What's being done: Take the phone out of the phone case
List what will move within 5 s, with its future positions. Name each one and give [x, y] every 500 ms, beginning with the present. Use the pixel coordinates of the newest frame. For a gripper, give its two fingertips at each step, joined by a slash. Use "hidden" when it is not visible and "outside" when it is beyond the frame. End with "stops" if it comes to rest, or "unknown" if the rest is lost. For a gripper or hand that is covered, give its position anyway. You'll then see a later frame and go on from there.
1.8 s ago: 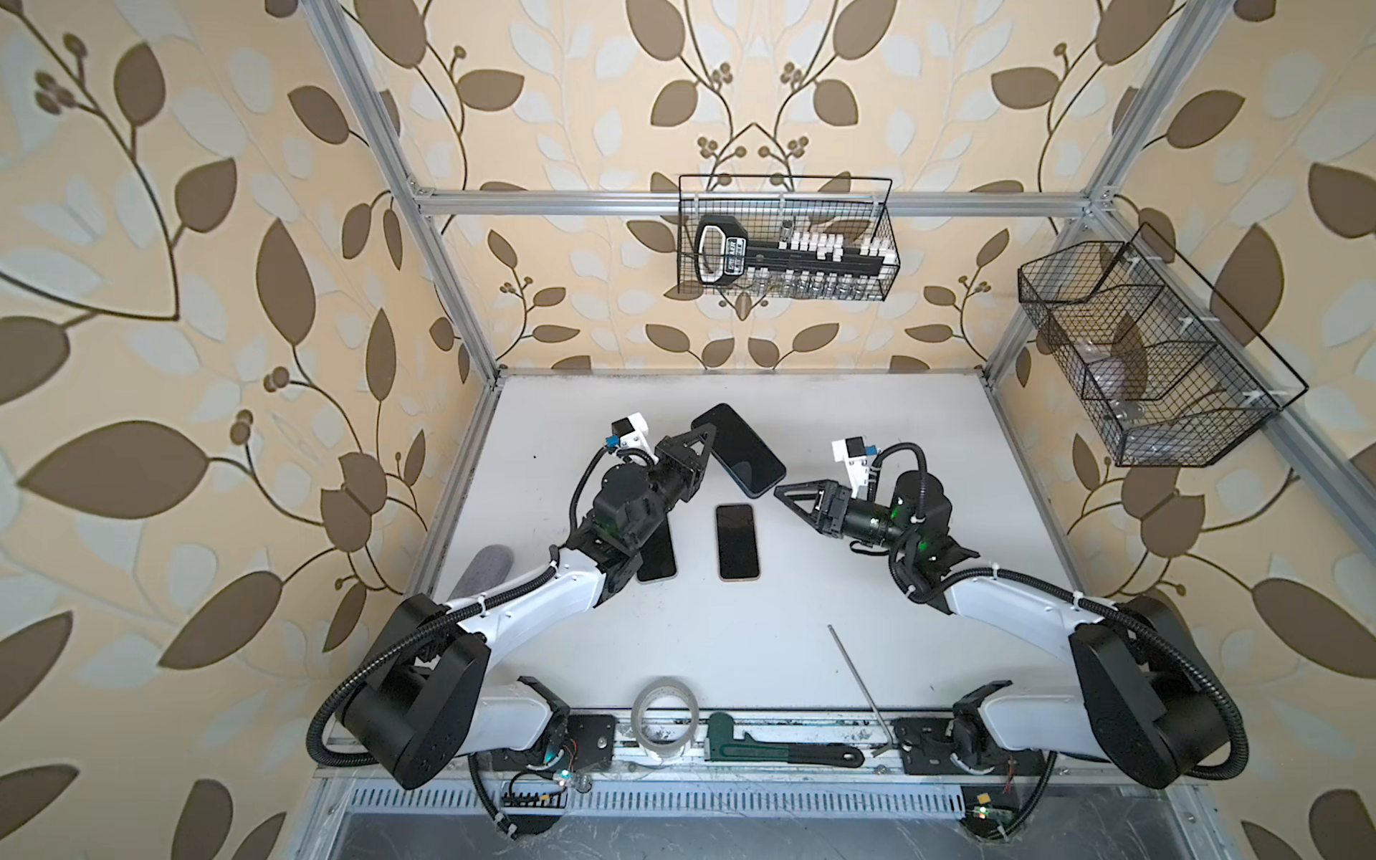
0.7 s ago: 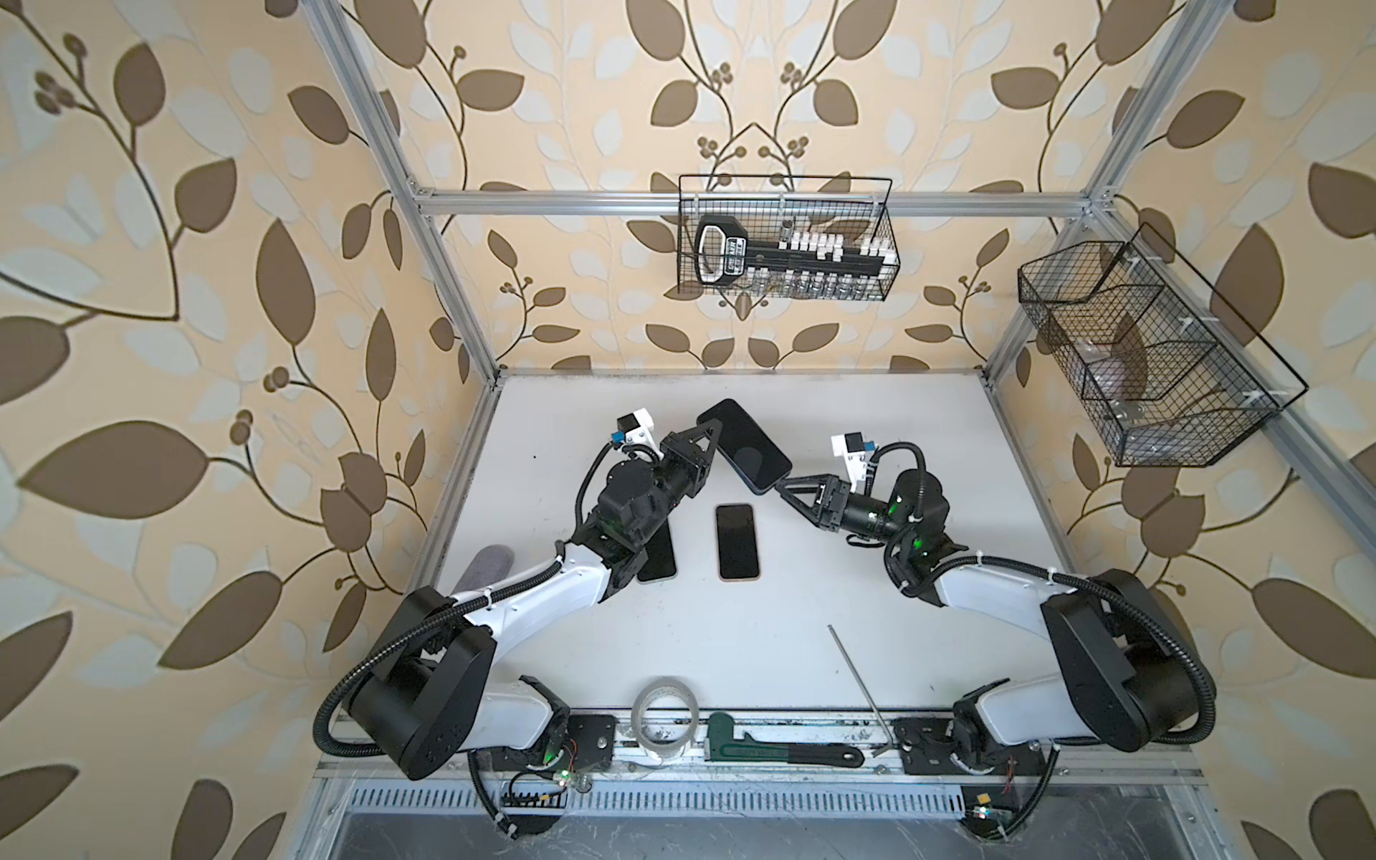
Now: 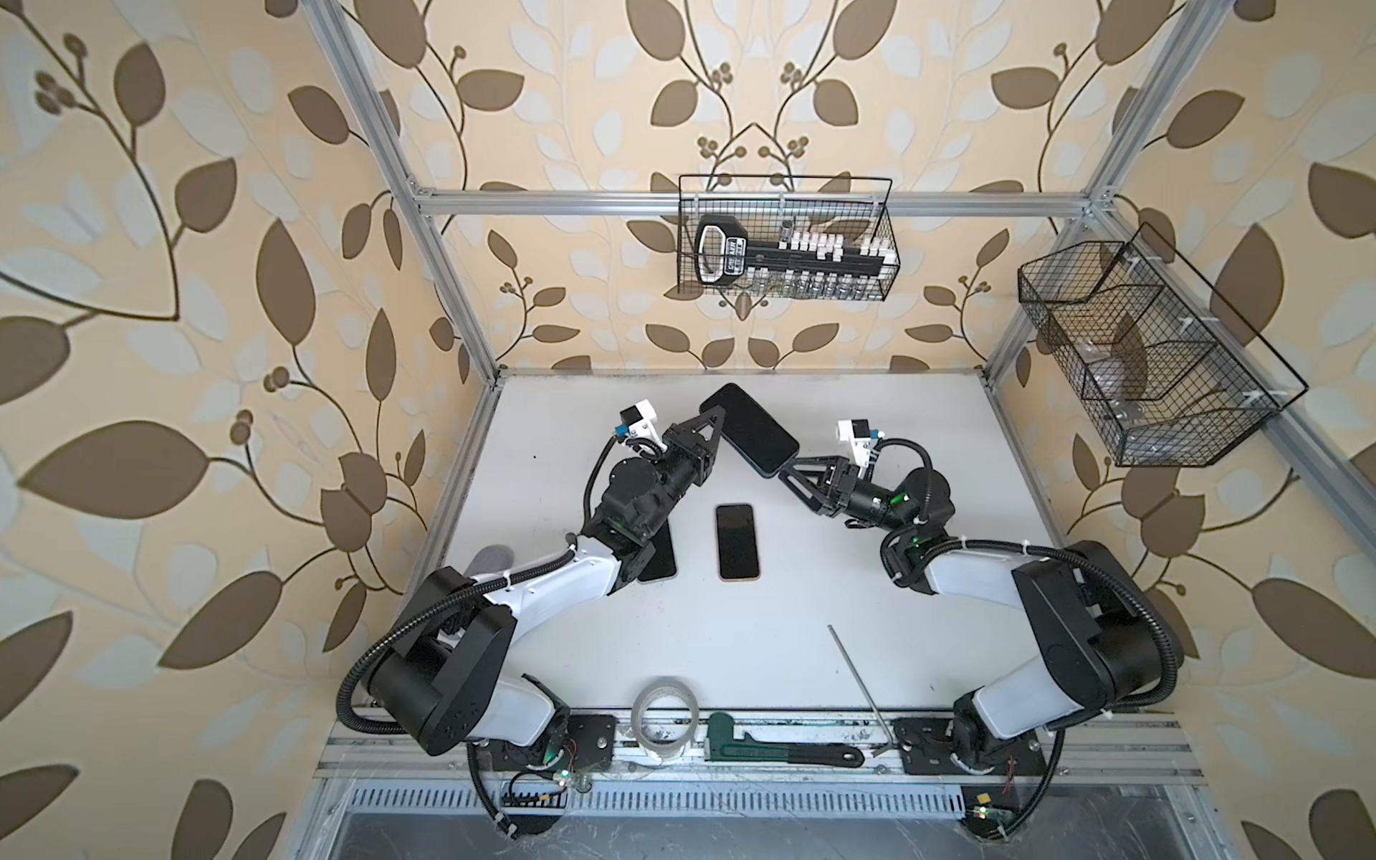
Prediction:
left gripper: [722, 408]/[727, 419] [727, 411]/[732, 422] [732, 414]/[736, 425] [732, 414]/[737, 433] [731, 413]/[737, 441] [742, 421]/[741, 461] [754, 436]/[753, 477] [761, 447]/[771, 479] [766, 446]/[779, 479] [768, 445]/[783, 481] [766, 448]/[794, 474]

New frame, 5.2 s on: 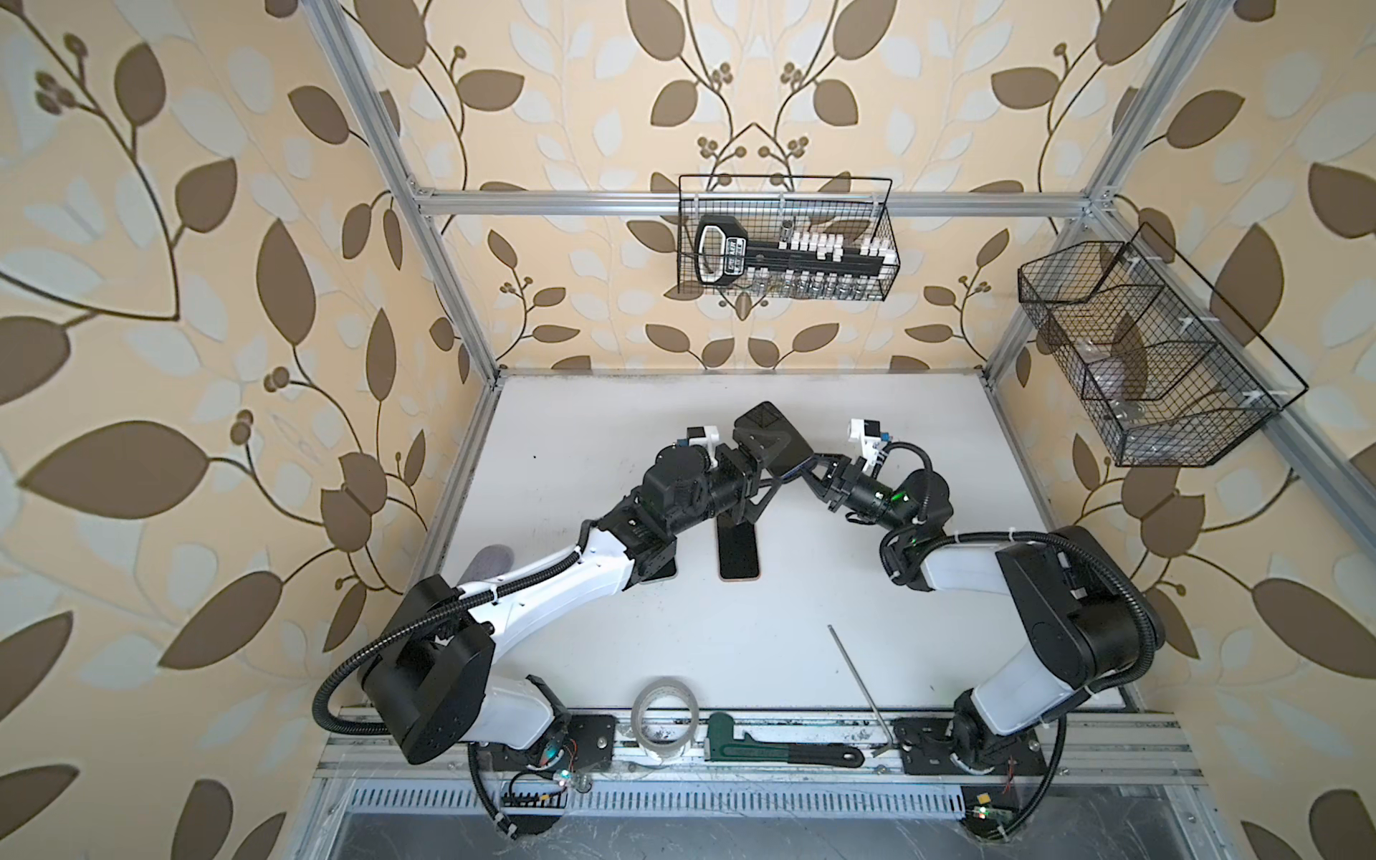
black phone case: [774, 443] [771, 451] [767, 457] [766, 457] [768, 454] [773, 459] [783, 460] [793, 460] [810, 460] [851, 458] [866, 445]
left gripper: [765, 449]/[802, 469] [765, 451]/[790, 474] [769, 450]/[779, 470] [773, 454]/[779, 469] [776, 458]/[781, 469] [778, 460]/[782, 471] [786, 461]/[790, 471] [796, 462]/[800, 471] [803, 462]/[807, 470] [796, 458]/[800, 467] [763, 434]/[768, 443]
right gripper: [813, 460]/[804, 473] [809, 467]/[802, 480] [805, 472]/[799, 485] [805, 473]/[798, 485] [806, 474]/[798, 485] [806, 480]/[800, 491] [813, 483]/[806, 493] [821, 485]/[815, 494] [836, 485]/[829, 494] [875, 480]/[868, 490] [884, 462]/[877, 473]

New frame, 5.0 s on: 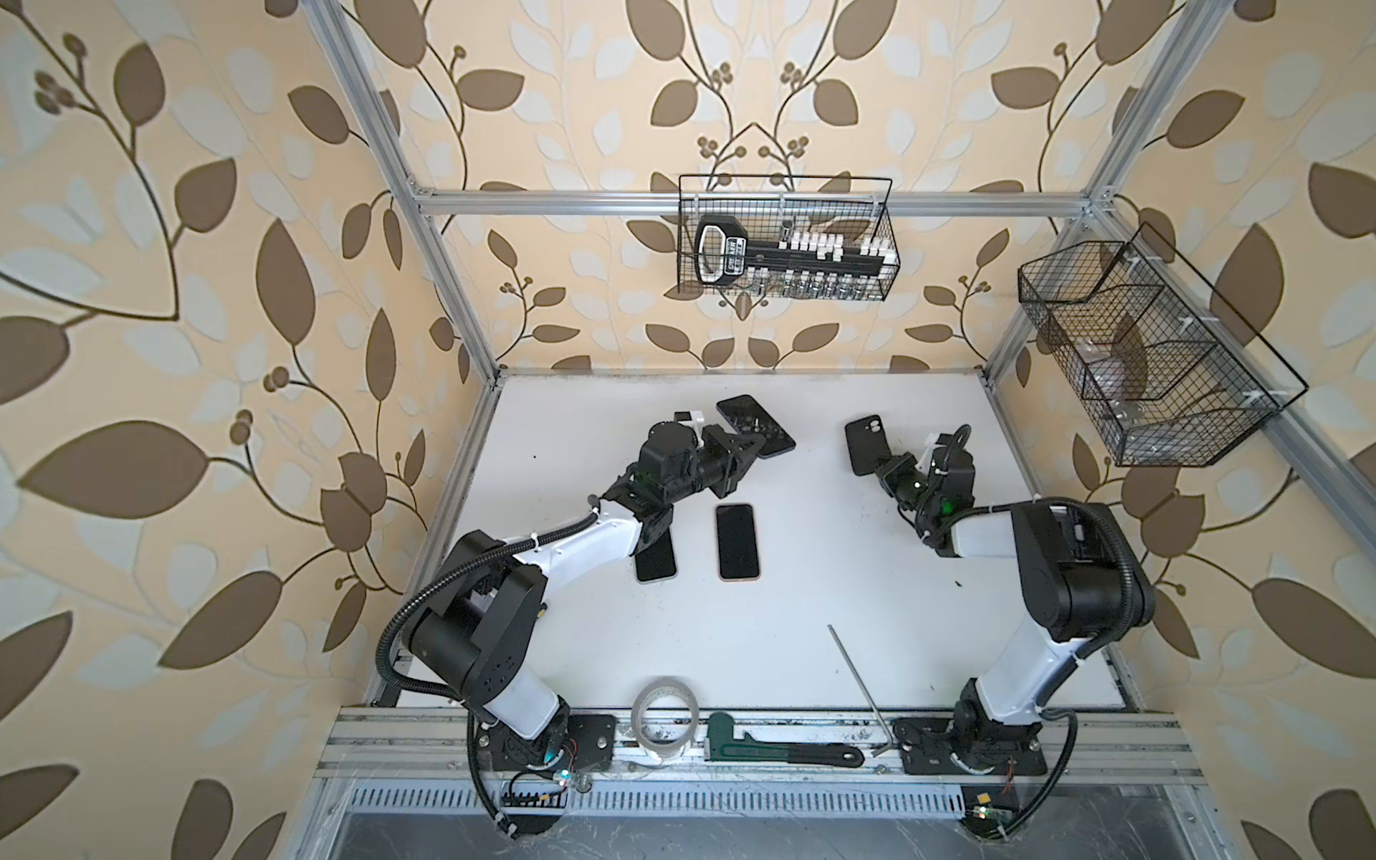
black smartphone: [757, 426] [750, 424] [761, 421] [790, 447] [812, 458] [821, 461] stops
left gripper: [763, 434]/[768, 443] [757, 434]/[761, 443] [765, 434]/[765, 443] [786, 455]/[783, 466] [810, 465]/[806, 477] [819, 467]/[816, 479] [821, 461]/[819, 477] [818, 449]/[823, 475] [716, 388]/[730, 421] [621, 396]/[637, 429] [594, 400]/[611, 432]
right gripper: [884, 462]/[877, 473] [888, 462]/[881, 475] [899, 456]/[892, 471] [897, 452]/[891, 468] [901, 468]/[898, 481] [904, 476]/[902, 487] [903, 481]/[901, 492] [892, 485]/[890, 498] [819, 488]/[828, 516] [733, 504]/[739, 543] [705, 527]/[713, 566]

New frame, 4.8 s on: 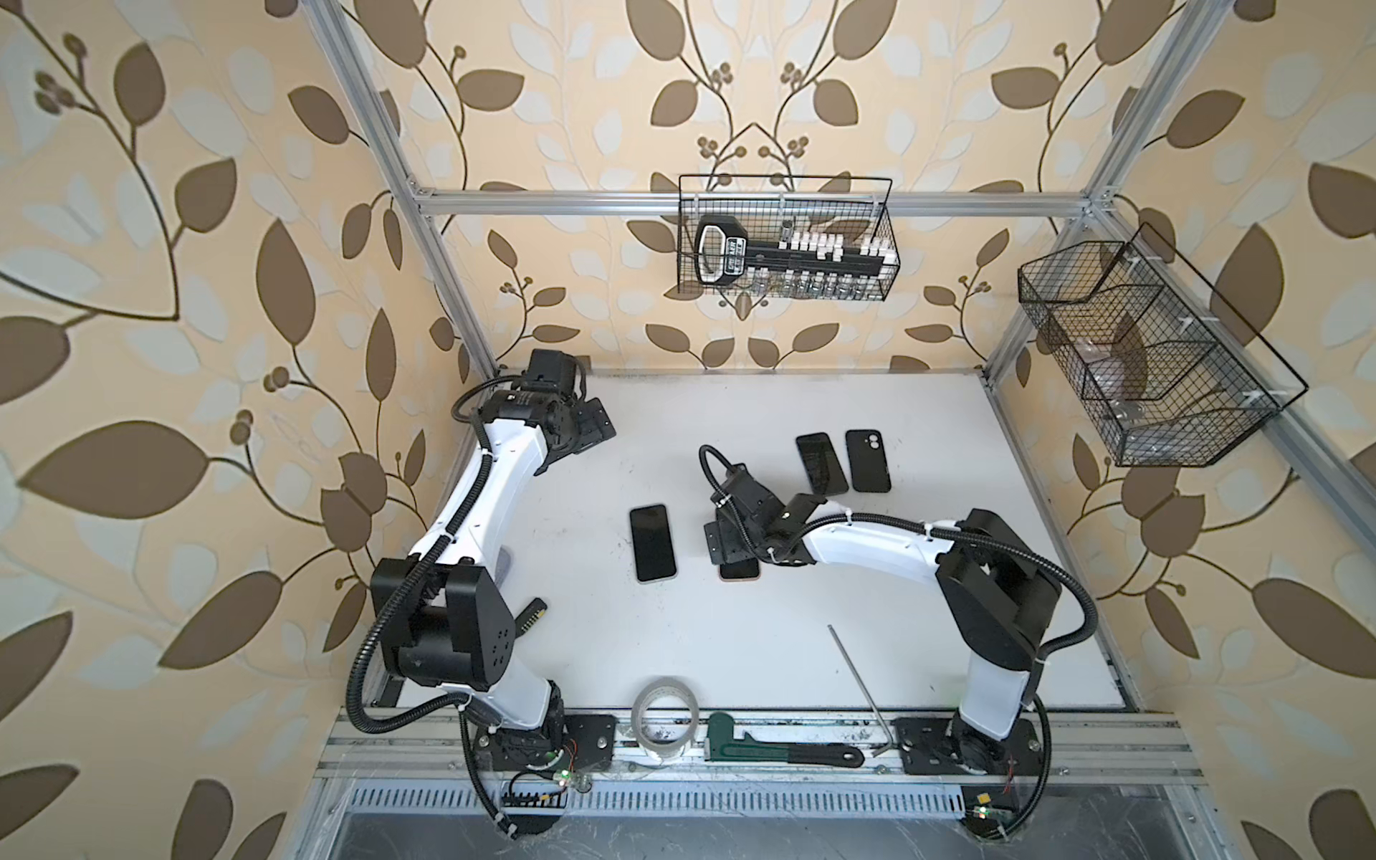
smartphone in pink case: [737, 540] [737, 540] [737, 540] [736, 540] [735, 538] [741, 534] [743, 535] [751, 530] [751, 519] stops
left gripper: [598, 400]/[615, 432] [589, 400]/[606, 432] [589, 400]/[606, 432] [589, 400]/[606, 432] [591, 402]/[608, 434] [591, 404]/[608, 436] [602, 421]/[620, 450] [661, 443]/[689, 469] [701, 457]/[721, 485] [712, 470]/[725, 494] [719, 484]/[725, 499]
right gripper: [705, 525]/[714, 563] [705, 531]/[712, 570] [705, 533]/[712, 572] [707, 535]/[713, 570] [709, 534]/[716, 568] [715, 530]/[723, 562] [721, 524]/[733, 556] [738, 521]/[746, 548] [740, 513]/[746, 536] stops

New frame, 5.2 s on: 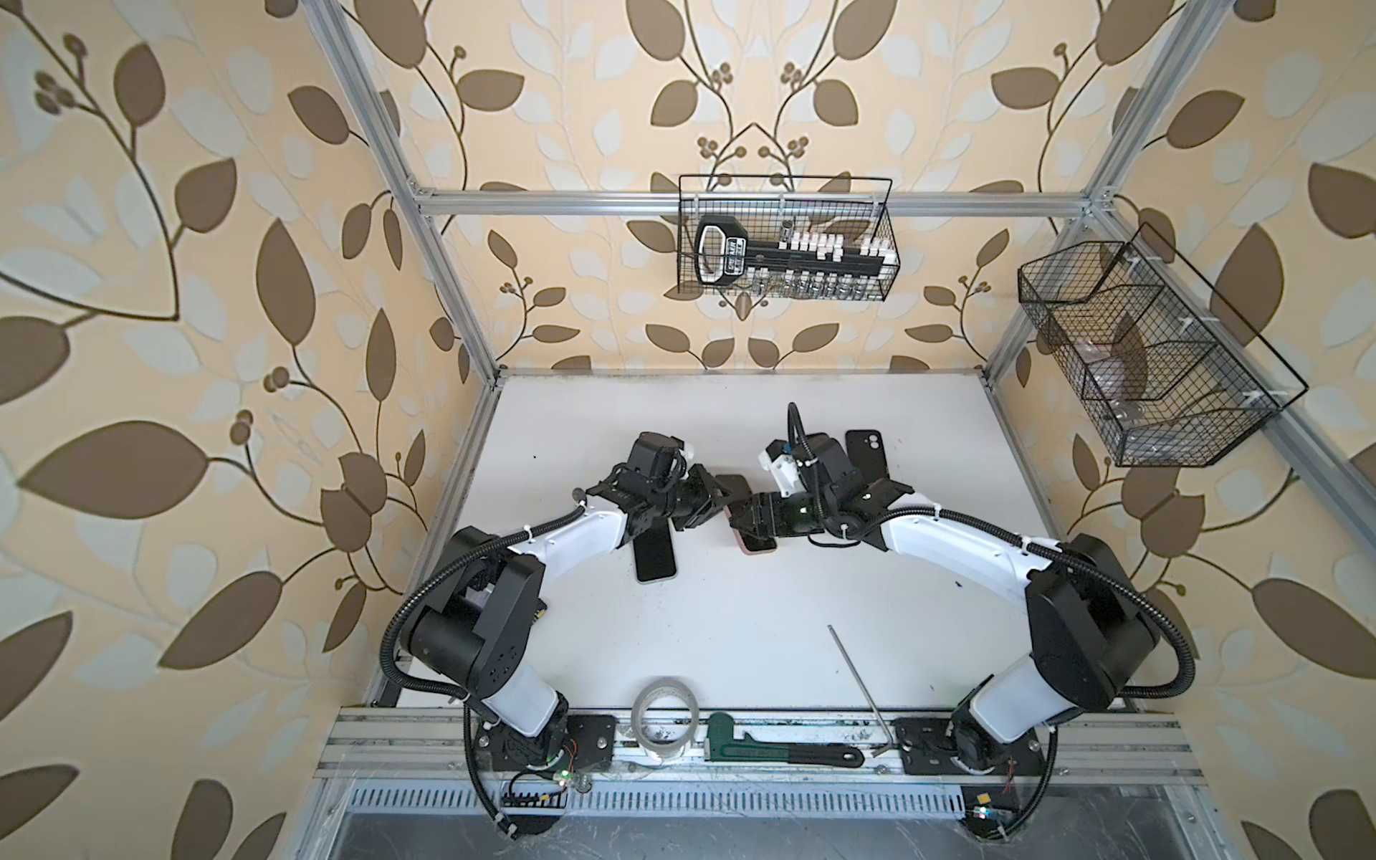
smartphone in pink case: [744, 512] [744, 512] [742, 474] [751, 451] [764, 455] [765, 456] [761, 456] [761, 456] [763, 451] stops
left gripper: [722, 490]/[725, 501] [720, 490]/[722, 501] [722, 454]/[722, 465] [727, 443]/[727, 453] stops
right gripper: [733, 510]/[740, 529] [733, 505]/[740, 531] [785, 487]/[783, 499] [797, 491]/[793, 498] [786, 487]/[782, 495] [772, 488]/[768, 497] stops

